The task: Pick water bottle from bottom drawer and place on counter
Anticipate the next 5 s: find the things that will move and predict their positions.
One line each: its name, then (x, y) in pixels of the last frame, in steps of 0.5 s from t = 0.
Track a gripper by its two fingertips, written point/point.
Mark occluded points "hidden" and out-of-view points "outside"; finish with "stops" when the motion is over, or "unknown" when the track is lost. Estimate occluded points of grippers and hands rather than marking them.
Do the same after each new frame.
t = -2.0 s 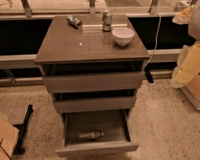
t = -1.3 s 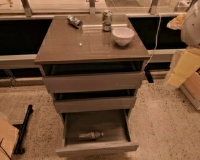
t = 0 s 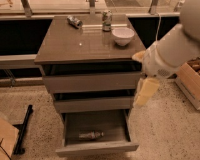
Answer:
robot gripper with yellow fingers: (132, 58)/(136, 106) (125, 68)/(129, 113) (118, 78)/(121, 119) (111, 87)/(113, 125) (104, 95)/(107, 130) (103, 99)/(105, 132) (101, 100)/(102, 132) (99, 104)/(100, 134) (97, 109)/(97, 137) (94, 111)/(94, 137) (91, 113)/(91, 138)

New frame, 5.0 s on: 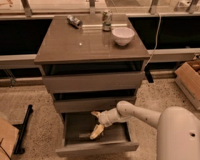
clear plastic water bottle: (91, 135) (91, 135) (91, 135) (91, 135) (91, 135) (91, 135) (91, 135) (90, 137) (89, 139) (88, 138) (91, 132)
robot gripper with yellow fingers: (91, 113)/(91, 138) (91, 117)/(92, 141) (92, 119)/(92, 142) (92, 120)/(90, 142) (92, 120)/(89, 141) (92, 122)/(89, 142) (93, 126)/(89, 142) (91, 131)/(88, 140) (89, 134)/(88, 139) (88, 133)/(87, 139) (91, 127)/(90, 133)

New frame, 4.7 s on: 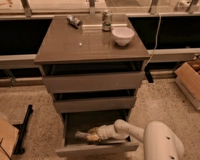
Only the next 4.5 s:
clear plastic water bottle: (87, 137) (92, 130) (98, 124) (103, 111) (109, 84) (111, 65) (111, 60) (106, 54) (100, 50) (95, 49)
robot gripper with yellow fingers: (88, 132)/(87, 137) (93, 125)/(92, 131) (98, 118)/(98, 125) (102, 104)/(103, 111) (107, 77)/(108, 84) (108, 58)/(109, 65) (107, 52)/(109, 59) (103, 46)/(104, 53) (98, 42)/(99, 50) (94, 42)/(94, 49)

